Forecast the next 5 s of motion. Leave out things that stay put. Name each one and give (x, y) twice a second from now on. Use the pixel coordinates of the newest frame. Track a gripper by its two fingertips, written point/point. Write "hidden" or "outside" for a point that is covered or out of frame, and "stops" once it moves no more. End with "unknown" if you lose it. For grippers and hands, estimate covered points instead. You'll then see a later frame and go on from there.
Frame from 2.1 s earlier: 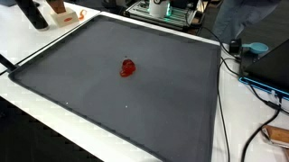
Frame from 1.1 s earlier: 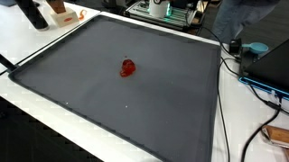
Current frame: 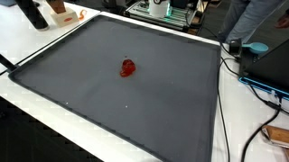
thin wooden stick: hidden hidden hidden hidden hidden (124, 5) (120, 26) (120, 40) (121, 50) (124, 57) (126, 61)
gripper: outside outside outside outside outside outside (115, 16)/(117, 14) (114, 35)/(116, 34) (116, 42)/(117, 41) (119, 50)/(121, 49) (121, 54)/(122, 53)

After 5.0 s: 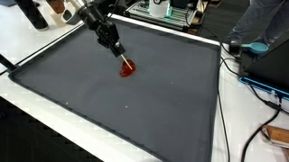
thin wooden stick: (126, 61) (124, 60) (118, 57) (108, 51) (101, 44) (100, 42) (100, 42) (103, 43) (107, 45) hidden hidden
gripper: (121, 54)/(122, 53) (119, 53)/(120, 52) (113, 48)/(115, 47) (104, 41)/(105, 42) (96, 34)/(98, 35) (97, 32)/(99, 34) (97, 32)/(99, 34) (101, 34)/(103, 36) (108, 38)/(109, 40) (108, 40)/(109, 43) (107, 42)/(108, 45)

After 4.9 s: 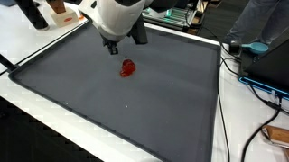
thin wooden stick: hidden hidden hidden hidden hidden (109, 54) (113, 50) (117, 46) (120, 45) (123, 46) (126, 49)
gripper: (107, 42)/(108, 45) (108, 44)/(108, 46) (111, 45)/(111, 48) (116, 45)/(116, 48) (114, 47)/(115, 50) (108, 48)/(110, 51) (109, 41)/(111, 43) (113, 36)/(115, 37) (116, 34)/(119, 35) (117, 34)/(119, 35) (121, 40)/(124, 41)

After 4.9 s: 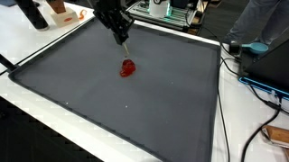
thin wooden stick: (126, 48) (127, 56) (129, 58) (129, 60) (130, 62) (130, 62) (129, 62) (129, 62) (128, 62) (124, 61) (119, 59)
gripper: (120, 39)/(123, 40) (122, 48)/(125, 49) (124, 51)/(126, 52) (125, 53)/(127, 54) (126, 56)/(128, 57) (126, 57)/(129, 58) (125, 57)/(128, 58) (125, 57)/(128, 58) (125, 57)/(128, 58) (120, 56)/(123, 57) (114, 52)/(117, 53)

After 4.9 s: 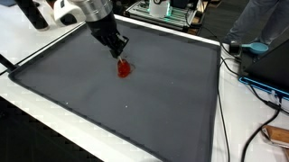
thin wooden stick: (121, 59) (116, 57) (115, 54) (113, 40) (112, 27) (112, 20) (115, 25) (118, 30) (123, 38) (133, 50) (135, 58)
gripper: (116, 53)/(119, 54) (112, 50)/(114, 51) (110, 46)/(113, 47) (107, 33)/(110, 34) (105, 12)/(108, 13) (106, 2)/(109, 3) (106, 3)/(109, 3) (108, 13)/(111, 13) (116, 30)/(119, 28) (124, 45)/(126, 43) (127, 54)/(129, 52)

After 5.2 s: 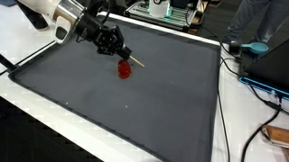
thin wooden stick: (136, 61) (136, 63) (133, 64) (130, 62) (126, 56) (120, 51) (115, 46) (111, 45) (111, 45) (109, 44) (102, 44)
gripper: (127, 56)/(129, 54) (128, 59)/(129, 57) (125, 59)/(126, 58) (122, 57)/(124, 56) (117, 49)/(119, 48) (113, 41)/(115, 41) (108, 37)/(110, 38) (105, 35)/(108, 37) (105, 35)/(108, 37) (105, 35)/(107, 37) (99, 36)/(101, 38)

